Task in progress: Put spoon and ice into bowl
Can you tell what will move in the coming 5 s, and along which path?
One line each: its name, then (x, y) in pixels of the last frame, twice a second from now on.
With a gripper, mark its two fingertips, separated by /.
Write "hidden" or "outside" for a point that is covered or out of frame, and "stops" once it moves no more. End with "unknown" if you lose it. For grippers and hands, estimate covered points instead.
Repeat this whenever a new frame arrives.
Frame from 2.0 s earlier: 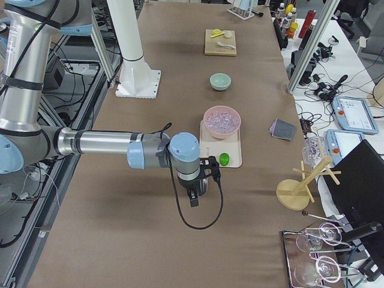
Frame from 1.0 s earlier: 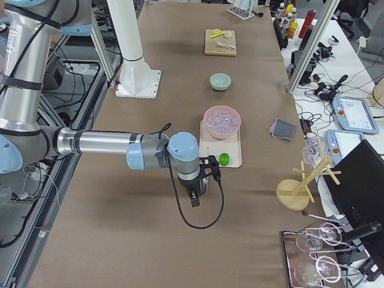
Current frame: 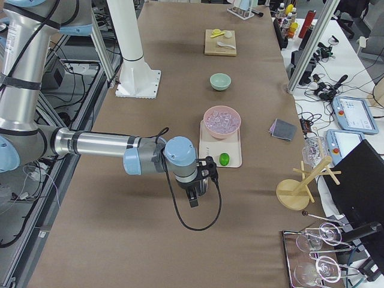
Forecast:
robot's left gripper: outside/(209, 3) outside/(209, 3) outside/(210, 3) (216, 2)/(214, 5) (223, 9)/(220, 13) (229, 18)/(225, 22) (231, 23)/(227, 28) stops
robot's right gripper: (189, 181)/(194, 202) (188, 175)/(193, 196) (194, 166)/(197, 187) (203, 155)/(205, 174) (212, 133)/(215, 149) (224, 113)/(223, 126) (221, 109)/(218, 120) (218, 112)/(215, 122) (218, 114)/(215, 121) stops

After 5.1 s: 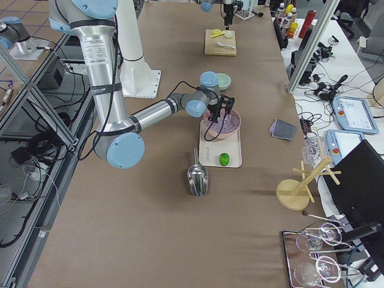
white spoon: (226, 45) (226, 45) (226, 45) (226, 45) (226, 45) (226, 45) (227, 45) (228, 46) (229, 47) (228, 62) (227, 76)
clear ice cube: (214, 121) (214, 110) (214, 100) (214, 89) (215, 83) (216, 78) hidden hidden hidden hidden (218, 82)
robot's left gripper: (230, 25)/(226, 30) (230, 25)/(226, 30) (230, 25)/(227, 30) (230, 26)/(227, 31) (231, 30)/(228, 35) (228, 37)/(225, 43) (227, 42)/(224, 48) (226, 46)/(226, 47) (228, 48)/(228, 49) (223, 69)/(223, 70) (226, 77)/(226, 78)
robot's right gripper: (218, 117)/(216, 122) (218, 118)/(216, 122) (220, 111)/(218, 115) (221, 88)/(218, 92) (221, 76)/(218, 80) (223, 75)/(220, 79) (230, 69)/(223, 80) (228, 74)/(222, 86) (224, 82)/(217, 95) (216, 99)/(210, 112) (214, 108)/(209, 121)

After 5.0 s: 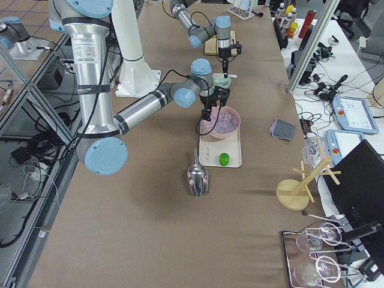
robot's left gripper: (226, 77)/(225, 78) (225, 75)/(224, 78) (228, 64)/(226, 69) (231, 35)/(227, 41) (225, 12)/(220, 18) (214, 1)/(210, 6) outside/(209, 3) stops
robot's right gripper: (215, 107)/(209, 120) (212, 112)/(207, 126) (212, 120)/(208, 135) (210, 139)/(208, 156) (207, 167)/(207, 187) (200, 194)/(202, 216) (199, 199)/(202, 222) (206, 192)/(209, 215) stops

